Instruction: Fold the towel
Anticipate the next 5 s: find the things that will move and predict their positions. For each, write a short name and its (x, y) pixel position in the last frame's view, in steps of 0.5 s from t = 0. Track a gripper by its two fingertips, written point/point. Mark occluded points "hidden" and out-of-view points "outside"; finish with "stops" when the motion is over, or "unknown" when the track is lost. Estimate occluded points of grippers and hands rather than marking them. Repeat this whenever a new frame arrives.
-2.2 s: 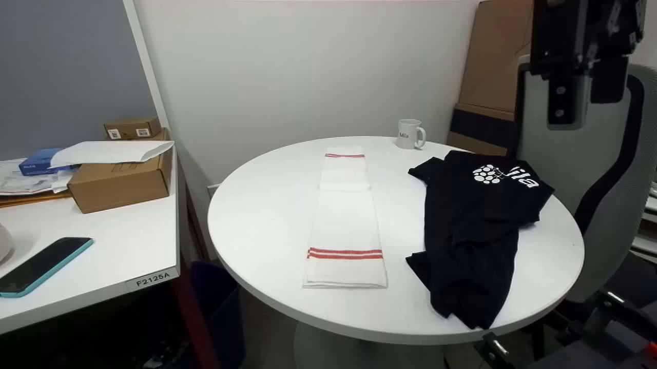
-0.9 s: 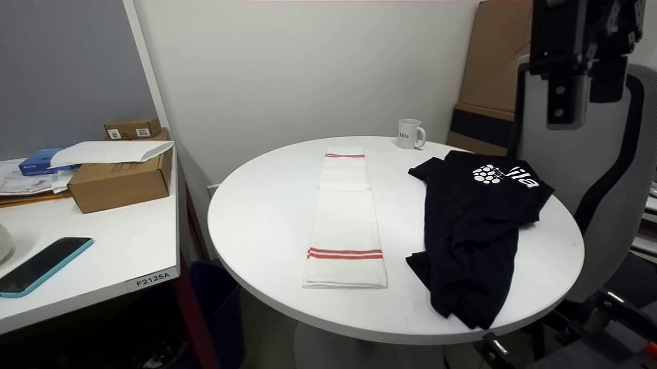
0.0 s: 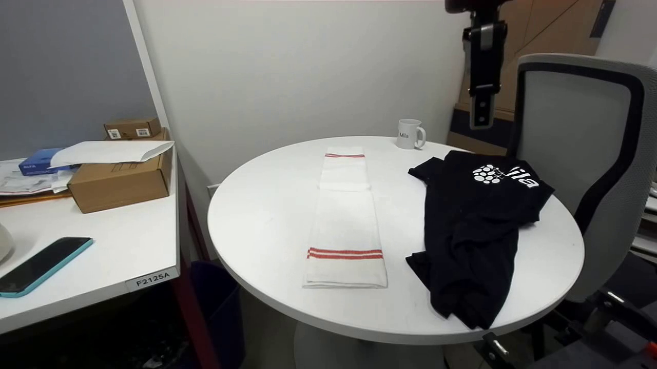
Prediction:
white towel with red stripes: (345, 219) (345, 219) (345, 219) (345, 219) (345, 219) (345, 219) (345, 219) (343, 219) (338, 212) (331, 198) (316, 181)
gripper: (477, 101)/(479, 128) (423, 142)/(434, 178) (395, 173)/(404, 213) (373, 196)/(378, 234) (364, 229)/(368, 269) (359, 251)/(366, 295) (350, 252)/(355, 294) (351, 264)/(354, 287) (332, 258)/(332, 260) (327, 217)/(327, 220) (317, 206)/(317, 208)

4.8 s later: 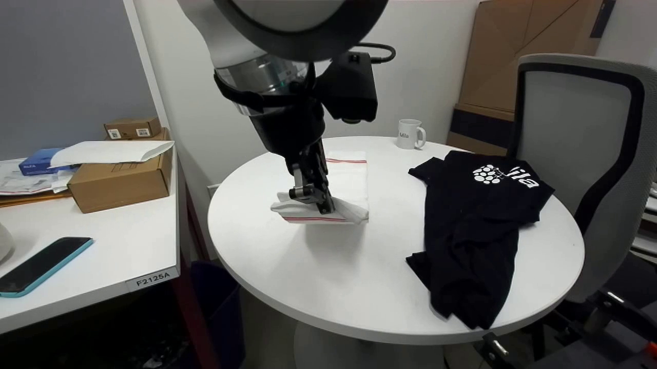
white towel with red stripes: (328, 191) (298, 168) (291, 99) (326, 92) (342, 94) (354, 102) (350, 107) (339, 112) (329, 118) (319, 124) (316, 130)
gripper: (327, 209)/(327, 211) (290, 159)/(290, 162) outside outside outside outside (358, 9)/(358, 11) outside (321, 22)/(322, 24) (309, 39)/(309, 40) (298, 45)/(299, 46)

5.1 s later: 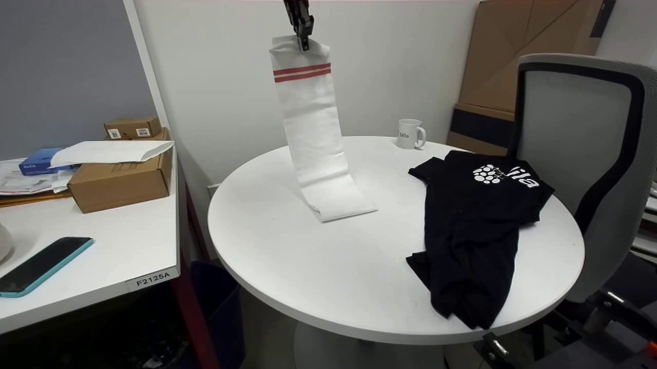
white towel with red stripes: (316, 131) (329, 143) (335, 165) (335, 150) (338, 132) (347, 145) (357, 159) (361, 171) (353, 174) (335, 164) (331, 159)
gripper: (304, 49)/(305, 50) (333, 71)/(333, 72) (341, 112)/(342, 113) (341, 87)/(343, 88) (347, 58)/(349, 59) (364, 87)/(366, 88) (377, 109)/(379, 110) (386, 136)/(387, 137) (365, 148)/(365, 149) (336, 125)/(335, 125) (330, 113)/(329, 113)

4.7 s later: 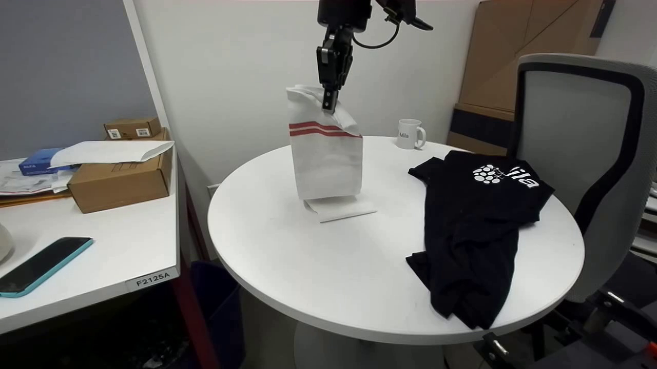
white towel with red stripes: (328, 157) (333, 160) (341, 164) (346, 155) (358, 151) (362, 159) (357, 166) (354, 176) (351, 187) (347, 196) (327, 182)
gripper: (328, 113)/(328, 113) (337, 120)/(336, 120) (353, 126)/(352, 126) (365, 109)/(365, 109) (382, 102)/(382, 103) (384, 116)/(383, 117) (372, 126)/(372, 126) (364, 127)/(364, 127) (372, 169)/(372, 169) (348, 181)/(348, 182) (318, 149)/(318, 150)

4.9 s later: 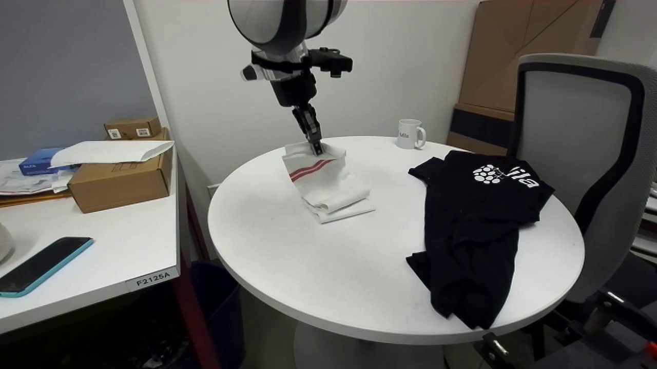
white towel with red stripes: (326, 183) (329, 175) (334, 177) (338, 184) (339, 192) (340, 196) (341, 198) stops
gripper: (319, 155)/(319, 156) (325, 133)/(326, 134) (335, 137)/(336, 138) (339, 153)/(340, 153) (343, 165)/(343, 166) (355, 179)/(356, 180) (372, 191)/(373, 192) (363, 191)/(364, 192) (359, 187)/(364, 193) (352, 168)/(360, 185) (368, 119)/(364, 136)

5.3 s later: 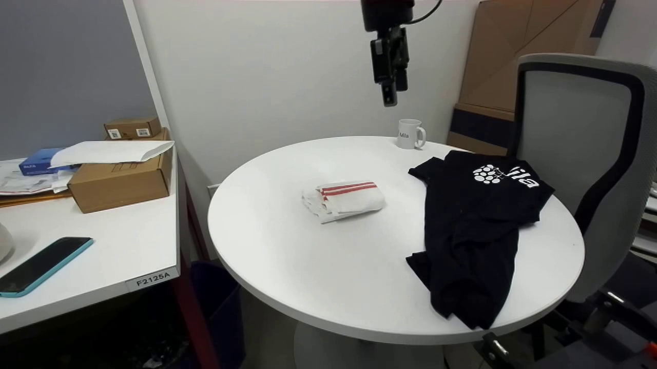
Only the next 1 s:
gripper: (401, 92)/(391, 107) (474, 47)/(450, 55) (486, 44)/(460, 52)

